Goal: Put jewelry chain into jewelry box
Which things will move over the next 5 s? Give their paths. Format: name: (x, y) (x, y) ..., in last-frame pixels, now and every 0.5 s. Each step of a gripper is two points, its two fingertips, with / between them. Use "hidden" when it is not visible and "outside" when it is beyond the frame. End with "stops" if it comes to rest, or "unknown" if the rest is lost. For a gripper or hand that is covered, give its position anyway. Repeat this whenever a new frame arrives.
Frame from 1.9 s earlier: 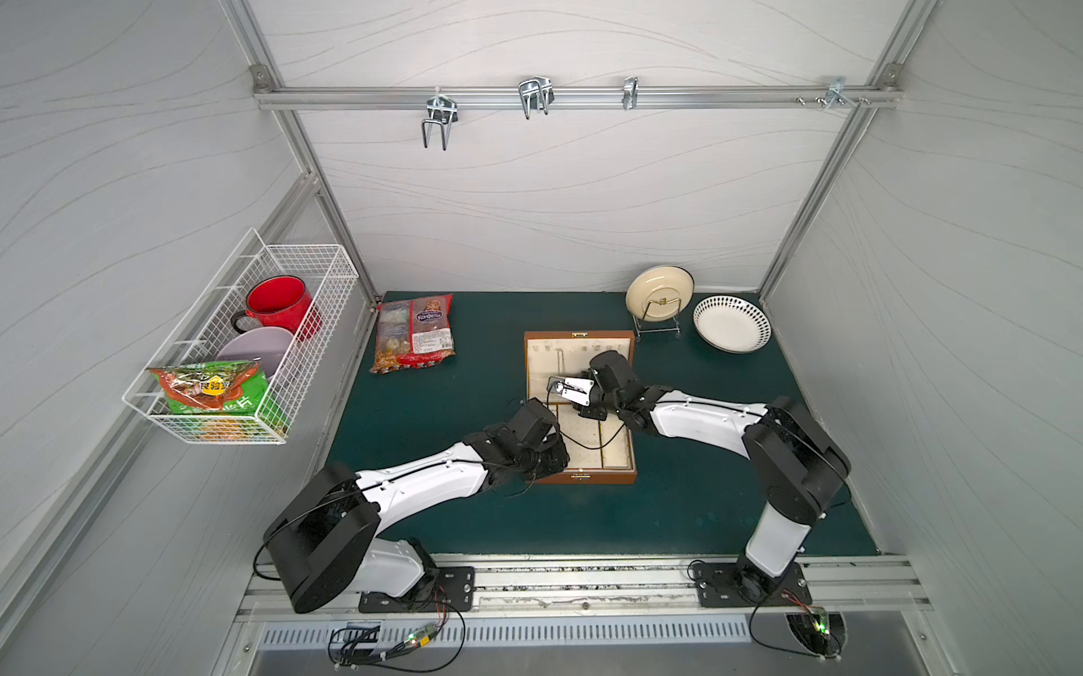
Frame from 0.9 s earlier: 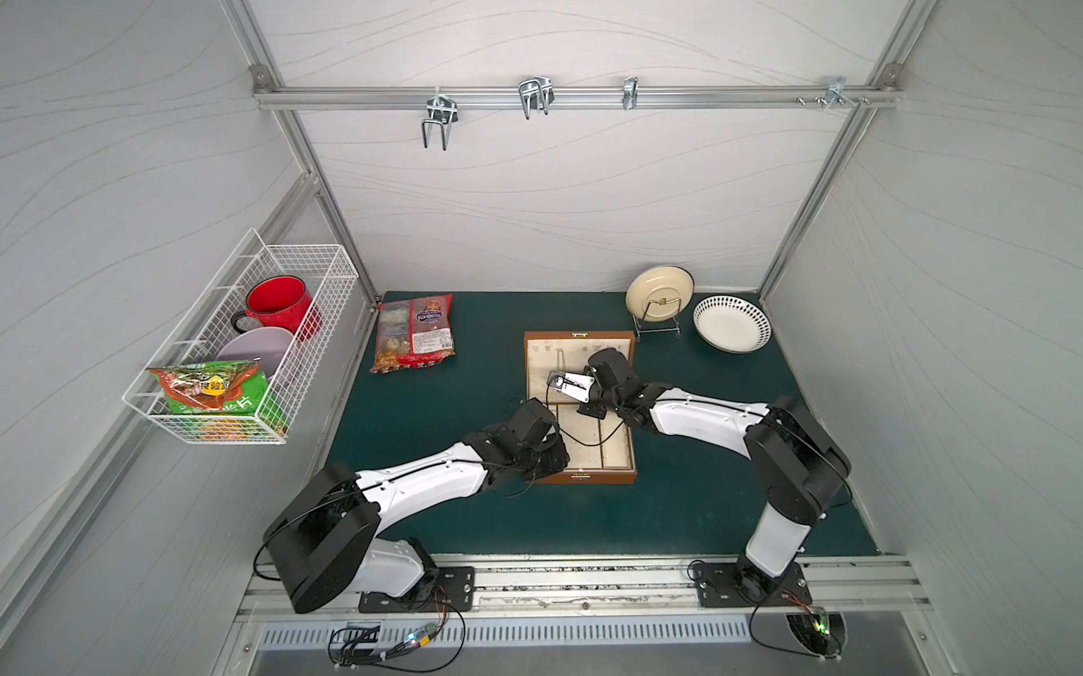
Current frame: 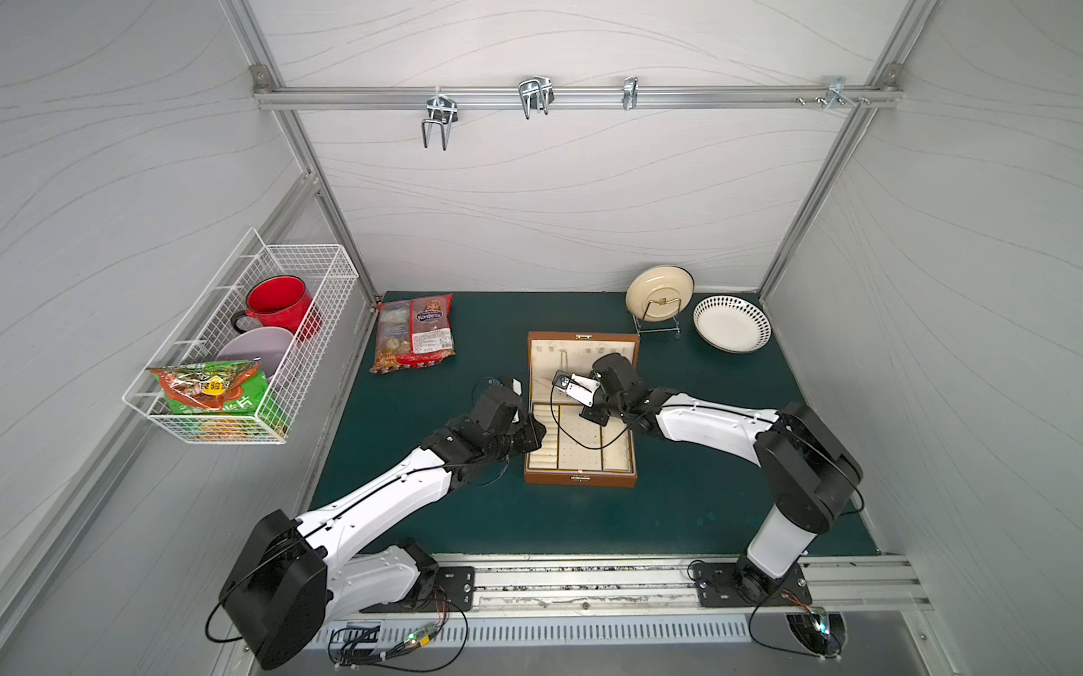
robot's left gripper: (539, 431)/(544, 429) (549, 404)/(555, 401) (563, 393)/(569, 389) stops

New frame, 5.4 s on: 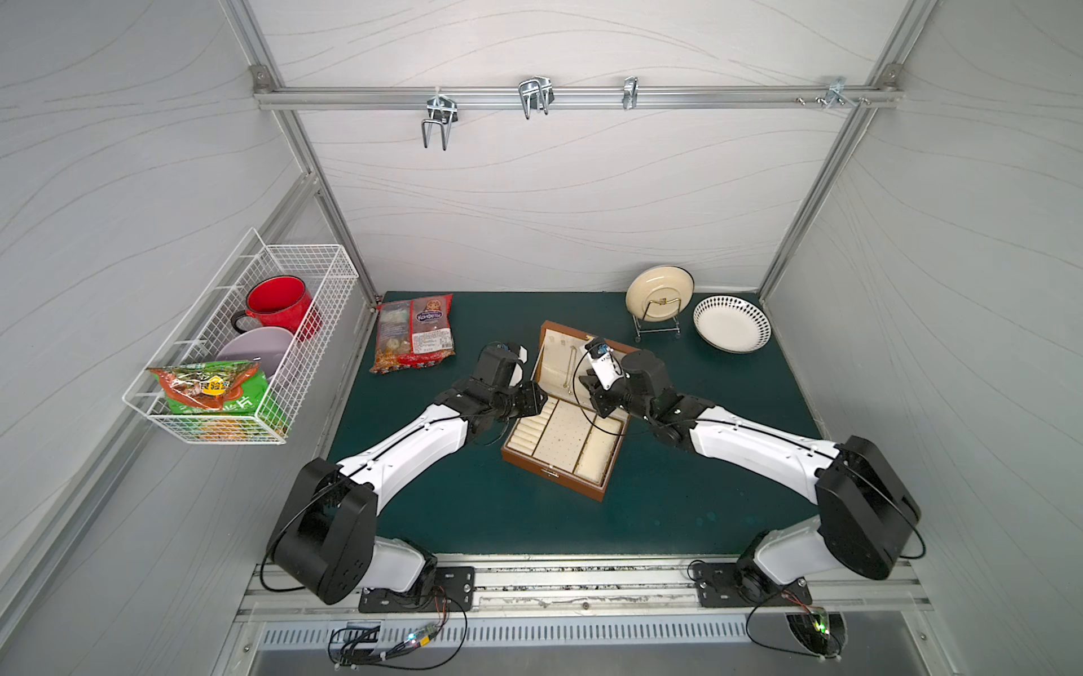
brown jewelry box: (575, 411) (575, 411) (575, 411) (577, 409) (579, 407) (575, 407) (575, 407) (575, 407) (576, 407) (588, 409) (601, 409)
robot's left gripper: (538, 398)/(548, 397) (555, 393)/(563, 393) (557, 387)/(566, 387) (557, 384)/(566, 384) (564, 383)/(565, 382) (558, 388)/(558, 388) (558, 388)/(559, 388) (546, 378)/(557, 376) (510, 425)/(523, 423) (532, 440)/(539, 439) (546, 450)/(553, 449)
robot's right gripper: (580, 379)/(587, 373) (599, 394)/(609, 388) (599, 412)/(609, 408) (599, 440)/(608, 436) (597, 440)/(605, 435) (598, 440)/(607, 435) (603, 435)/(612, 431) (610, 425)/(620, 419) (579, 405)/(591, 399) (580, 401)/(591, 396) (590, 393)/(601, 390)

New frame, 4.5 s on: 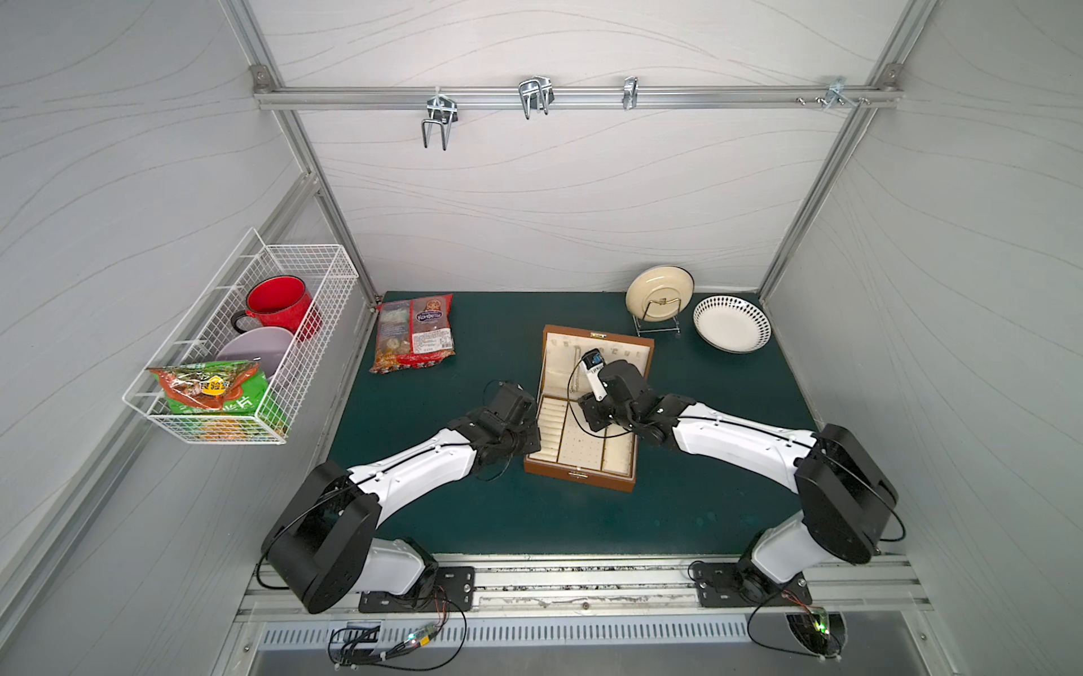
robot's left gripper: (530, 438)/(537, 437) (546, 450)/(553, 449) (548, 454)/(556, 453) stops
robot's right gripper: (579, 402)/(591, 396) (590, 393)/(601, 390) (585, 394)/(596, 392) (582, 391)/(594, 389) (582, 389)/(592, 388) (584, 388)/(585, 388) (589, 370)/(590, 370) (595, 367)/(595, 367) (595, 357)/(596, 357) (596, 357)/(597, 356) (595, 365)/(606, 363)

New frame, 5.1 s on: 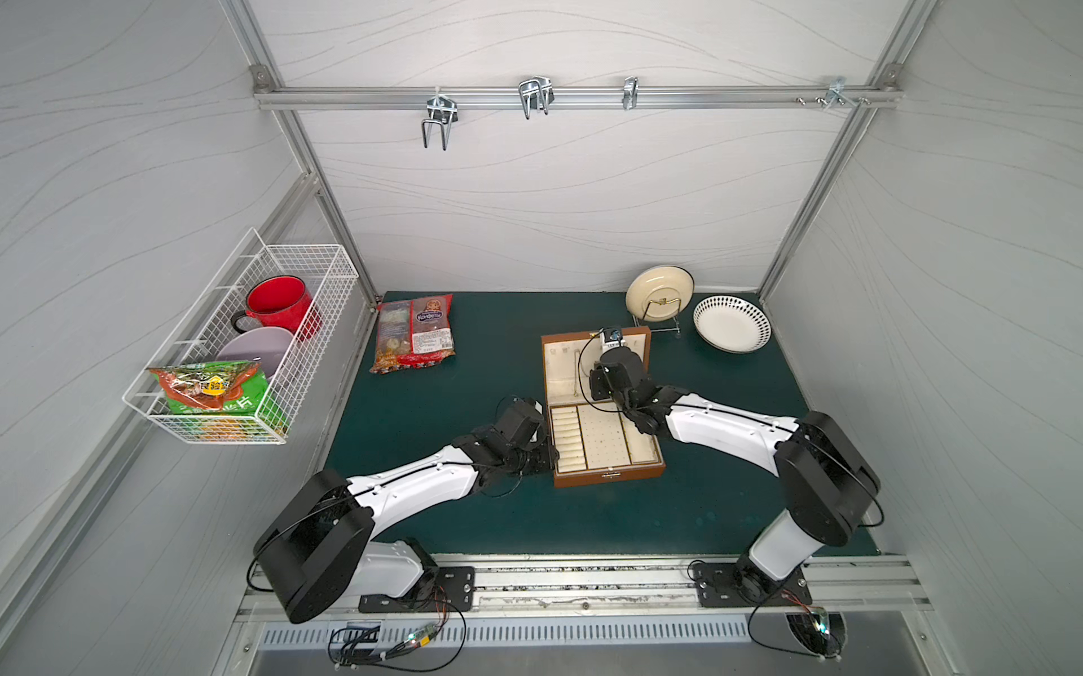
robot's right gripper: (596, 365)/(607, 363) (606, 366)/(618, 365) (585, 386)/(602, 373) (584, 397)/(600, 378) (585, 398)/(602, 381) (591, 389)/(609, 372) (592, 387)/(604, 380) (590, 391)/(601, 387) (592, 383)/(593, 383) (593, 364)/(594, 364) (589, 377)/(599, 374)

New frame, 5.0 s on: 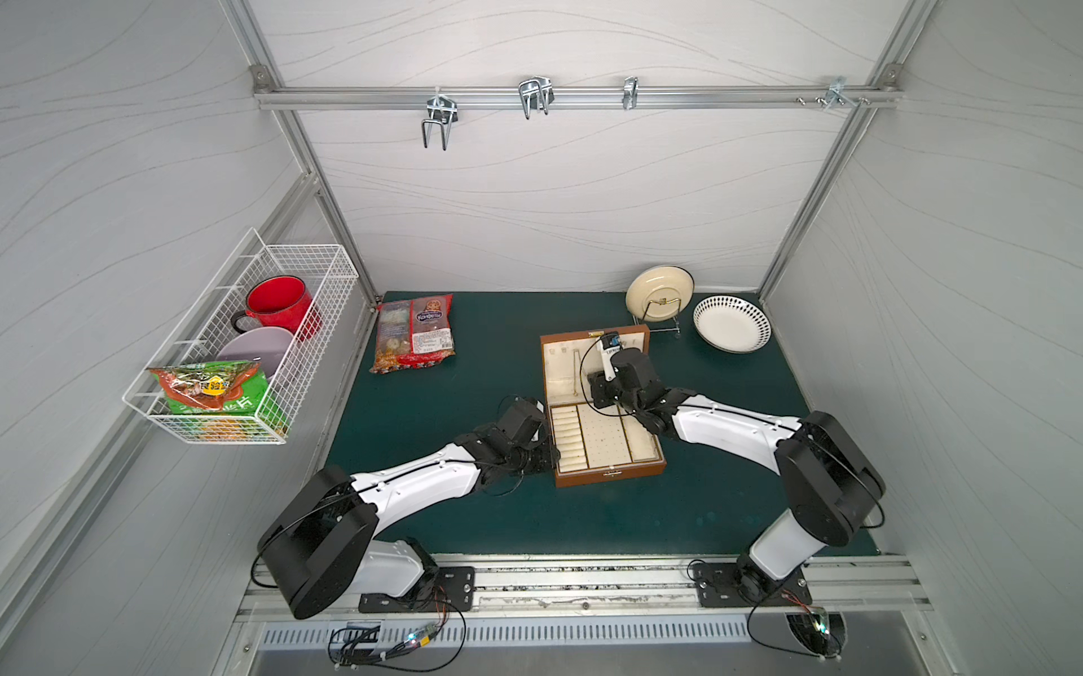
robot's right gripper: (589, 377)/(599, 374) (587, 383)/(600, 380) (594, 382)/(594, 382) (597, 362)/(597, 362) (591, 364)/(598, 362) (594, 365)/(608, 363) (609, 362)/(622, 366) (607, 372)/(619, 388) (600, 367)/(610, 384) stops

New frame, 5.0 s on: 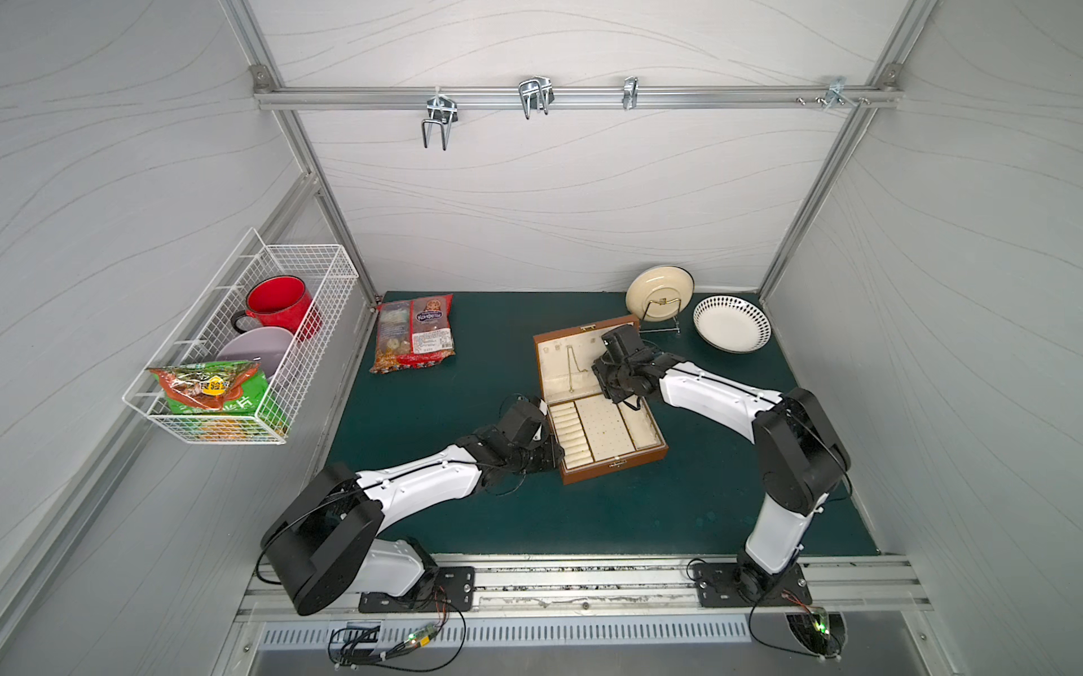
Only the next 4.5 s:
robot's left gripper: (558, 455)/(565, 454) (558, 455)/(565, 454) (558, 455)/(564, 454) (558, 455)/(565, 454) (542, 452)/(556, 451) (443, 416)/(488, 402) (396, 416)/(437, 407) (406, 393)/(447, 386) (414, 394)/(454, 387) (416, 392)/(456, 387)
robot's right gripper: (597, 369)/(603, 382) (598, 371)/(599, 372) (602, 379)/(602, 380) (602, 374)/(603, 376) (605, 346)/(631, 374) (679, 372)/(724, 381) (724, 392)/(768, 404) (699, 386)/(738, 391) (693, 381)/(731, 383) (693, 381)/(731, 383)

